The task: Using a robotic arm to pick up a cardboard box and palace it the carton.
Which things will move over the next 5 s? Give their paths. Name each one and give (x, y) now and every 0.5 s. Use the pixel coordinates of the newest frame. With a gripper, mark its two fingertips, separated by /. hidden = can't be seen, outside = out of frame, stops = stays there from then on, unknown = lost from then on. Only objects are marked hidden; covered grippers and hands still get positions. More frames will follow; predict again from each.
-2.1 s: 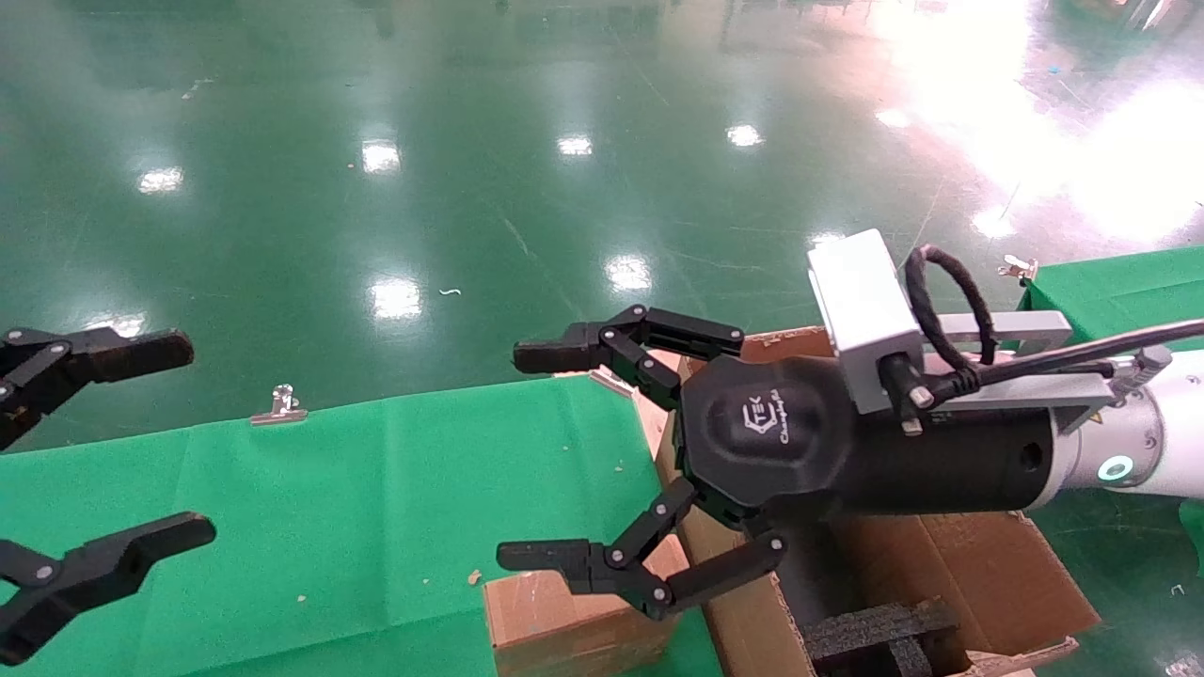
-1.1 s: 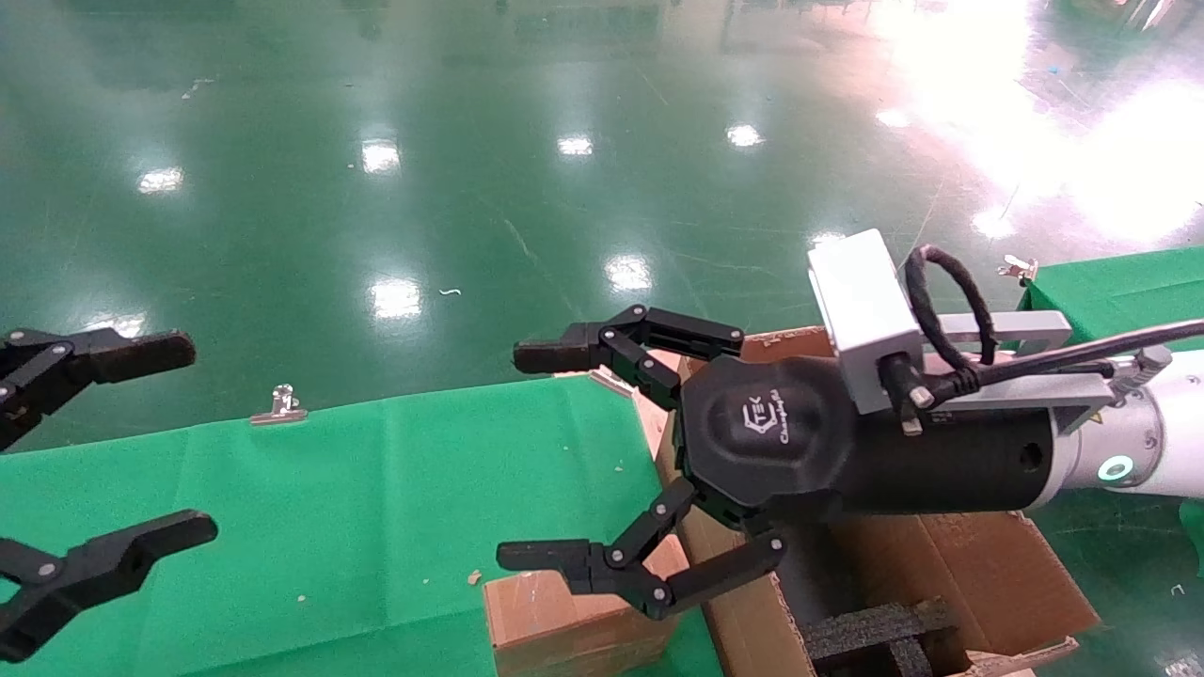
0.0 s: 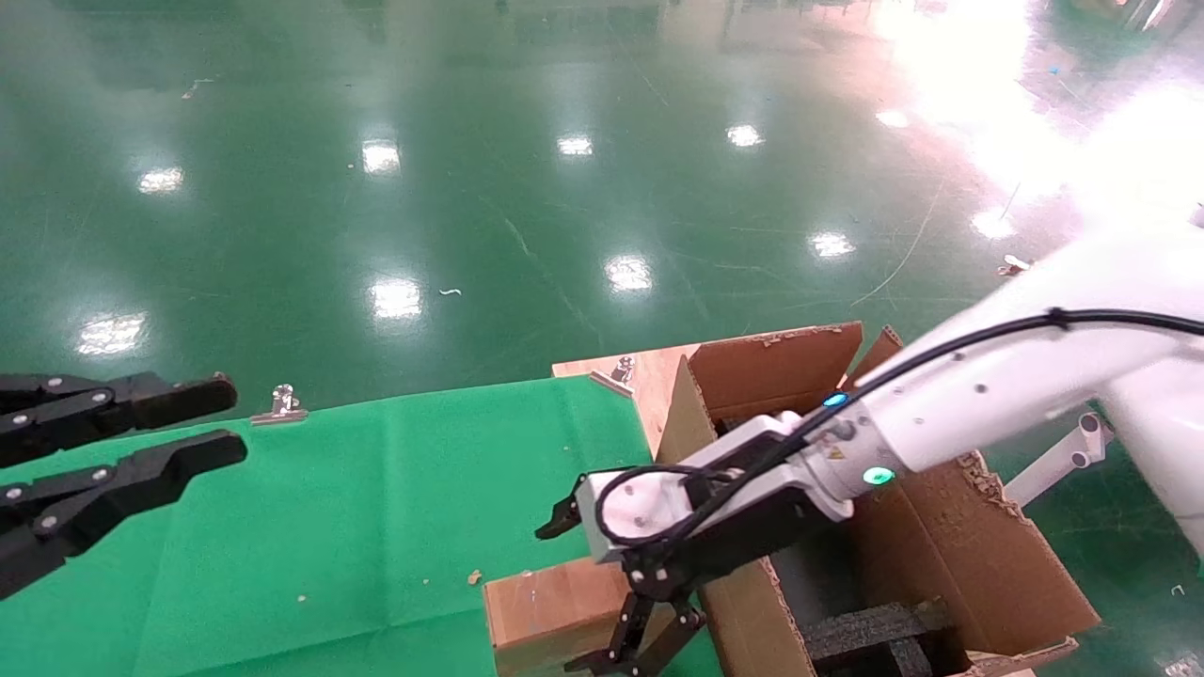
small brown cardboard box: (585, 611) (585, 611) (586, 609) (586, 607) (605, 585) (697, 485) (788, 384) (863, 354) (915, 429) (956, 493) (957, 483)
robot's left gripper: (85, 479)/(75, 410) (89, 450)/(86, 433) (88, 458)/(83, 425) (81, 492)/(67, 401) (58, 532)/(39, 380) (47, 547)/(26, 374) stops
robot's right gripper: (570, 657)/(544, 551) (608, 638)/(568, 550) (612, 636)/(571, 552) (602, 631)/(570, 563) (588, 596)/(573, 561) (583, 420)/(575, 396) (703, 316)/(698, 293) (886, 349)/(883, 327) (951, 424)/(956, 408) (957, 458)/(967, 449) (958, 464)/(970, 458)

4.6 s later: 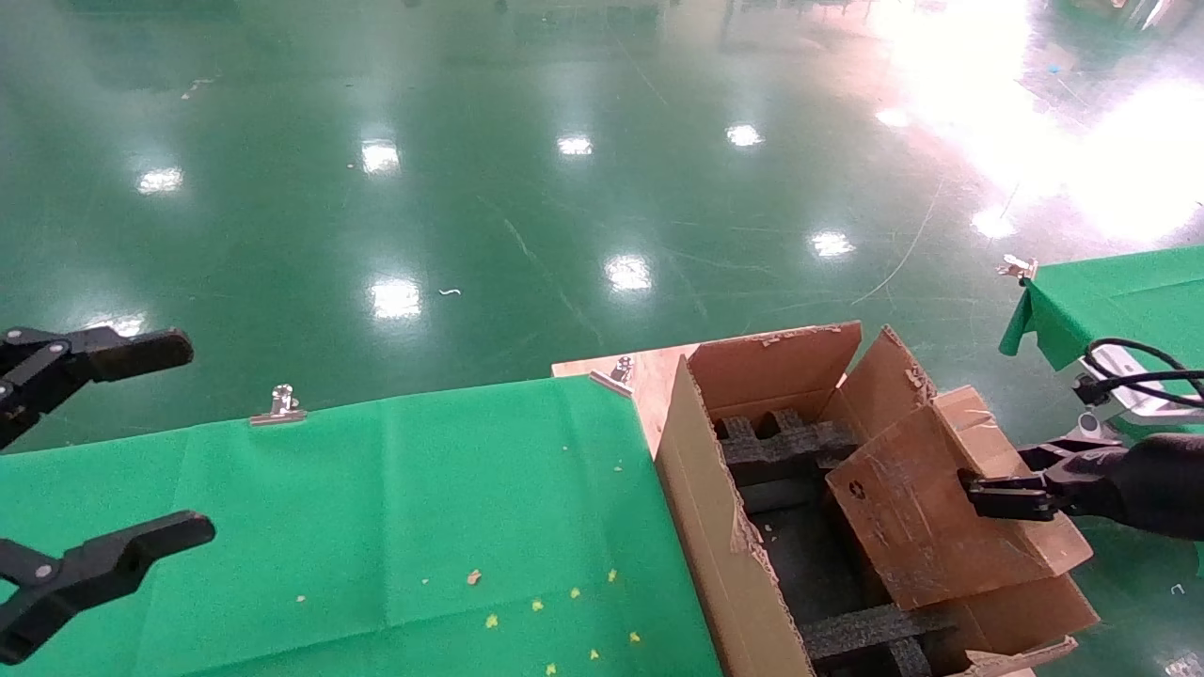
small brown cardboard box: (958, 498) (956, 478) (948, 465) (935, 482) (931, 487) (930, 489) (913, 499) (898, 515) (892, 527) (890, 528) (883, 532)
robot's right gripper: (957, 463)/(968, 455) (958, 457)/(970, 451) (951, 435)/(963, 430) (935, 448)/(947, 444) (943, 449)/(955, 445) (936, 454)/(948, 450) (915, 462)/(926, 459) (891, 485)/(902, 481) (883, 508)/(893, 505) (881, 514)/(894, 509) (877, 506)/(908, 494)

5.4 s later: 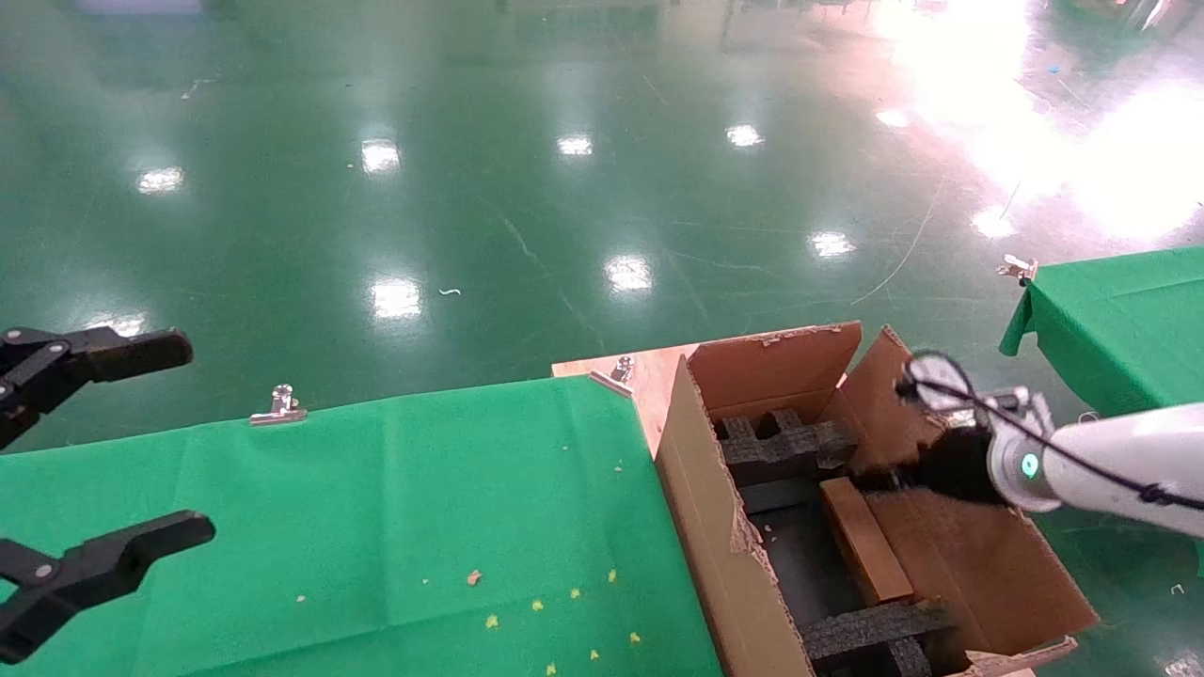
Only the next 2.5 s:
robot's right gripper: (843, 447)/(892, 427) (733, 375)/(787, 343) (694, 376)/(745, 341) (638, 409)/(684, 363) (575, 444)/(614, 381) (520, 483)/(548, 389)

